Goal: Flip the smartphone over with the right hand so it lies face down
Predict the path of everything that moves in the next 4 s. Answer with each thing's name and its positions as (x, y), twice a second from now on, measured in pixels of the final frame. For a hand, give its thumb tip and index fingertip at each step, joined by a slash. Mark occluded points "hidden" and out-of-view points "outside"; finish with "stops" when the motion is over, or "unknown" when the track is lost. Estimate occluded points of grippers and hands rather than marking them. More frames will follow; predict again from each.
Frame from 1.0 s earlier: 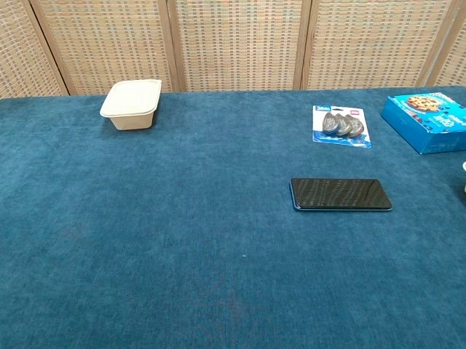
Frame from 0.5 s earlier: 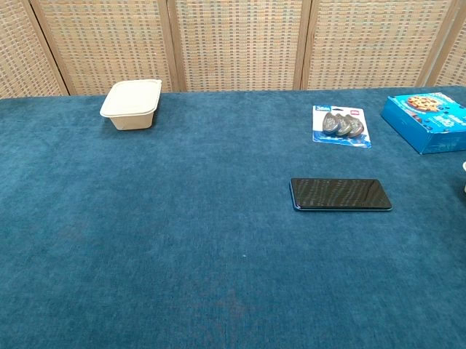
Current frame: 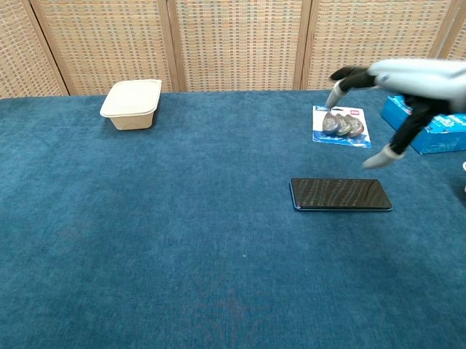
light blue smartphone: (340, 194) (340, 194) (340, 194) (340, 194) (329, 191) (301, 176) (295, 171) (334, 196) (333, 199)
five-fingered robot hand: (365, 165)/(328, 106) (322, 212)/(301, 164) (325, 211)/(307, 168) (320, 211)/(307, 176) (309, 207)/(298, 172) (289, 186)/(281, 146) (307, 171)/(305, 118) (389, 166)/(381, 97) (449, 78)/(465, 29)

